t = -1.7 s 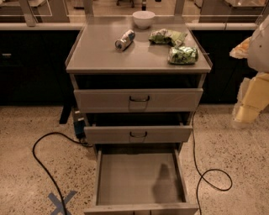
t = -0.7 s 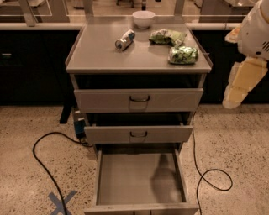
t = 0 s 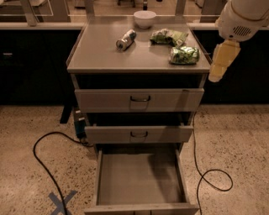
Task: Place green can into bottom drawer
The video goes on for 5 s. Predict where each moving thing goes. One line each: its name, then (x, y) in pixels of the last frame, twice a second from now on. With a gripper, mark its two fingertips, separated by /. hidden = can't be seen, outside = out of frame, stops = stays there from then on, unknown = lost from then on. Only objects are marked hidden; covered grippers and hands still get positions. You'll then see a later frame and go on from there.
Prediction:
robot gripper: (214, 79)/(216, 24) (209, 75)/(212, 22) (205, 70)/(208, 21) (200, 62)/(203, 18) (193, 60)/(196, 21) (188, 62)/(191, 24) (184, 62)/(188, 25) (182, 63)/(186, 26) (180, 65)/(185, 29) (179, 69)/(184, 32) (178, 72)/(183, 36)

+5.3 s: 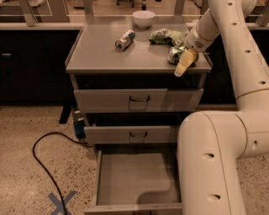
green can: (183, 55) (183, 56) (182, 57) (183, 59) (182, 60) (173, 63) (169, 65) (169, 71) (172, 80) (169, 97) (166, 107)
robot gripper: (178, 74)/(182, 39) (176, 74)/(180, 41) (176, 70)/(178, 48) (176, 68)/(178, 51) (176, 69)/(177, 52) (168, 72)/(171, 56) (166, 74)/(168, 57) (166, 80)/(169, 62) (169, 89)/(171, 71) (168, 106)/(169, 88) (165, 115)/(165, 98)

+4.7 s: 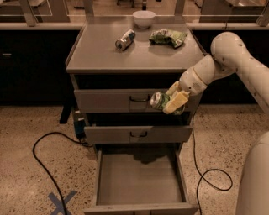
green can: (167, 103) (165, 109) (163, 119) (159, 134) (156, 144) (153, 154) (148, 169) (145, 176) (144, 178) (143, 177) (144, 173)
robot gripper: (166, 112)/(166, 94) (164, 117)/(164, 100) (162, 127)/(162, 111) (158, 141)/(158, 125) (155, 152)/(155, 136) (152, 161)/(152, 146) (147, 176)/(147, 160) (144, 184)/(145, 168) (142, 185)/(143, 170) (141, 184)/(142, 169) (141, 180)/(143, 166)

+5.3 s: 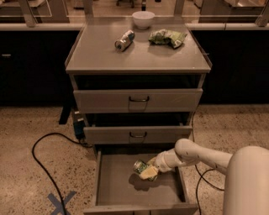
green can: (145, 170) (145, 173) (143, 175) (138, 180) (133, 184) (130, 188) (129, 189) (130, 191) stops
robot gripper: (142, 176)/(145, 164) (140, 178)/(144, 167) (139, 180)/(143, 169) (133, 185)/(137, 175) (129, 189)/(133, 179) (126, 192)/(129, 182) (125, 193)/(128, 184) (127, 195)/(129, 185) (128, 196)/(131, 187) stops

